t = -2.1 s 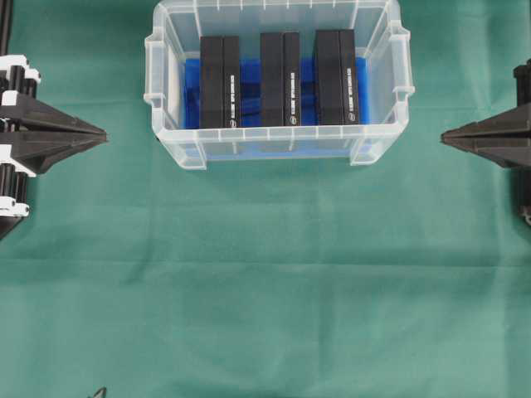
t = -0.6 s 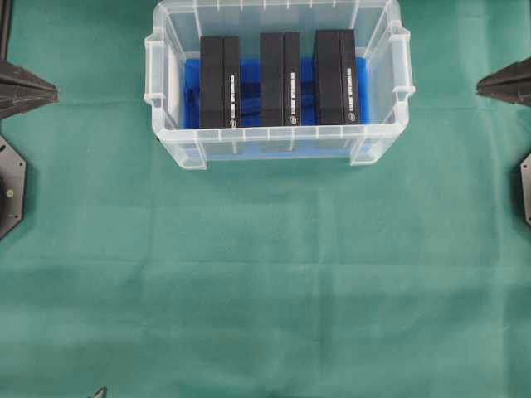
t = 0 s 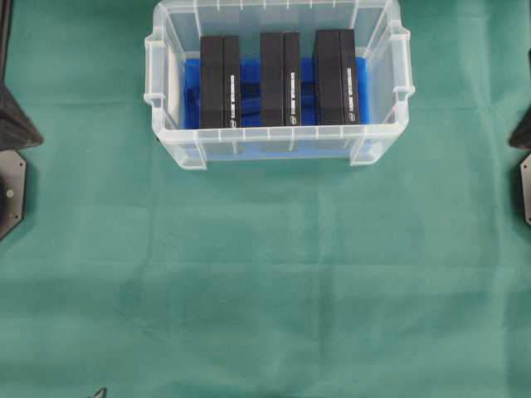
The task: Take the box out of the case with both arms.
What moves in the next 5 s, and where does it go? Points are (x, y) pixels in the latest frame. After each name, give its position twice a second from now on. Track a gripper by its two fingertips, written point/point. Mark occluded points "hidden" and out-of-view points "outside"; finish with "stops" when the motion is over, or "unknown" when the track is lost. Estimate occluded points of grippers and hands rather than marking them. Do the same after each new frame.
robot's left gripper: (32, 139)/(32, 145) (16, 142)/(16, 147) (15, 135)/(19, 137) (14, 133)/(19, 133) (13, 76)/(18, 77) (16, 63)/(21, 63) outside/(50, 70) outside/(56, 76) (3, 76)/(67, 72) (66, 59)/(133, 58) (125, 46)/(190, 48)
robot's right gripper: (527, 146)/(527, 144) outside (527, 134)/(529, 133) (525, 125)/(527, 124) (529, 60)/outside (512, 45)/(514, 44) (483, 50)/outside (468, 48)/outside (459, 47)/(527, 45) (402, 47)/(469, 42) (336, 44)/(402, 38)

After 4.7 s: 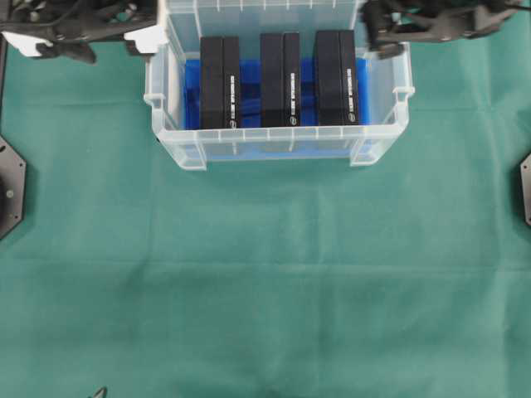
robot's left gripper: (89, 51)/(155, 51) (144, 42)/(209, 46) (171, 37)/(235, 42) (174, 37)/(238, 43) (182, 40)/(246, 46) (182, 40)/(246, 47) (182, 40)/(246, 46) (181, 38)/(244, 45) (186, 46)/(246, 51) (197, 61)/(253, 68) (191, 72)/(245, 79)
robot's right gripper: (365, 43)/(432, 38) (324, 44)/(389, 39) (311, 44)/(376, 38) (310, 45)/(376, 39) (310, 45)/(375, 39) (310, 46)/(375, 39) (310, 46)/(375, 39) (310, 47)/(375, 40) (311, 60)/(373, 53) (308, 71)/(366, 63) (305, 78)/(361, 70)

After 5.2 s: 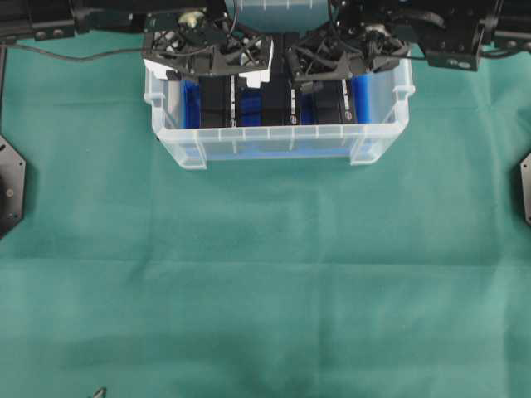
black box: (220, 92) (219, 92) (219, 92) (219, 88) (219, 73) (219, 59) (213, 32) (210, 21) stops
black box: (334, 88) (338, 87) (339, 87) (340, 81) (344, 62) (348, 42) (357, 12) (363, 4) stops
robot's left gripper: (190, 77)/(243, 84) (192, 80)/(239, 86) (196, 84)/(237, 89) (197, 84)/(238, 88) (204, 67)/(248, 72) (197, 31)/(247, 36) outside outside stops
robot's right gripper: (305, 79)/(361, 71) (320, 80)/(364, 76) (322, 78)/(361, 77) (321, 77)/(360, 76) (319, 54)/(361, 52) (324, 8)/(371, 7) outside outside stops

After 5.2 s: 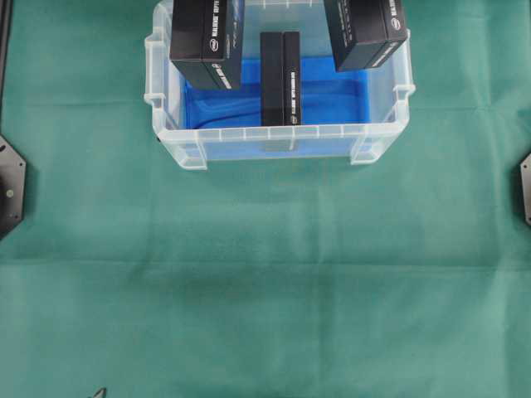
black box: (207, 20) (206, 31) (205, 110) (204, 188) (200, 221) (196, 223) (196, 223) (196, 223) (196, 225) (195, 229) (197, 244)
black box: (363, 4) (368, 17) (370, 97) (372, 177) (375, 216) (378, 224) (378, 224) (378, 224) (375, 227) (365, 234) (347, 254)
robot's left gripper: outside outside (181, 79)/(240, 85) (171, 184)/(231, 191) (160, 203)/(221, 211) (159, 206)/(219, 214) (159, 206)/(219, 214) (159, 205)/(220, 213) (157, 205)/(218, 213) (161, 214)/(216, 219) (165, 243)/(212, 245)
robot's right gripper: outside outside (339, 76)/(395, 68) (341, 174)/(399, 165) (353, 206)/(412, 199) (353, 206)/(412, 200) (353, 206)/(412, 200) (353, 206)/(412, 199) (353, 206)/(412, 199) (343, 215)/(397, 209) (324, 243)/(369, 240)

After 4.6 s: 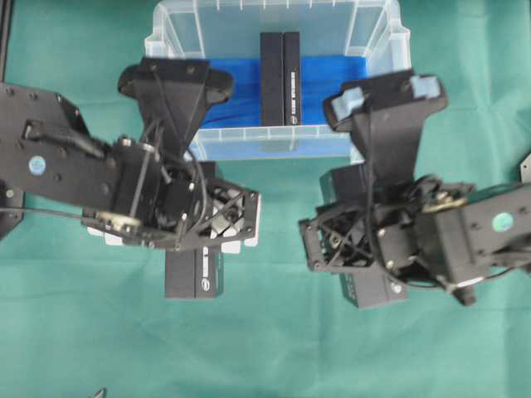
black box: (195, 230) (197, 248) (207, 260) (215, 263) (223, 266) (228, 268) stops
black box: (363, 235) (343, 259) (341, 264) (339, 262) (337, 259) stops
robot's left gripper: (161, 219)/(214, 223) (167, 245)/(213, 247) (179, 253)/(223, 258) (189, 258)/(232, 264) (182, 259)/(241, 267) (182, 260)/(242, 267) (176, 245)/(241, 255) (164, 200)/(238, 213) (151, 180)/(229, 193) stops
robot's right gripper: (339, 220)/(391, 216) (323, 246)/(367, 243) (321, 252)/(364, 249) (315, 249)/(369, 245) (311, 249)/(372, 245) (312, 249)/(372, 245) (319, 239)/(384, 233) (329, 203)/(404, 193) (335, 188)/(413, 178) (335, 188)/(413, 178) (339, 191)/(417, 179)

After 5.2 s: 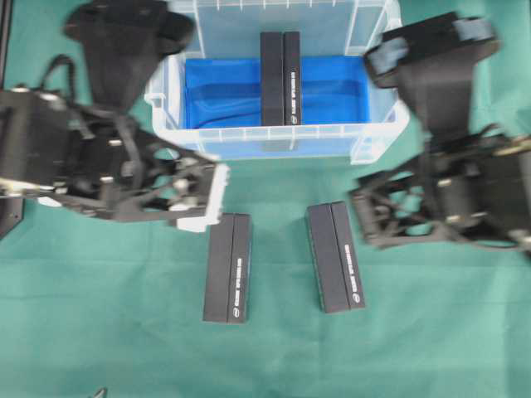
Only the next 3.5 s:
robot's left gripper: (117, 178)/(197, 193) (12, 183)/(91, 192) outside/(56, 185) outside/(56, 186) outside/(55, 147) outside/(52, 73) outside/(52, 61) outside/(55, 60)
robot's right gripper: (379, 192)/(460, 178) (483, 174)/outside (498, 170)/outside (497, 171)/outside (491, 129)/outside (487, 27)/outside (483, 14)/outside (483, 14)/outside

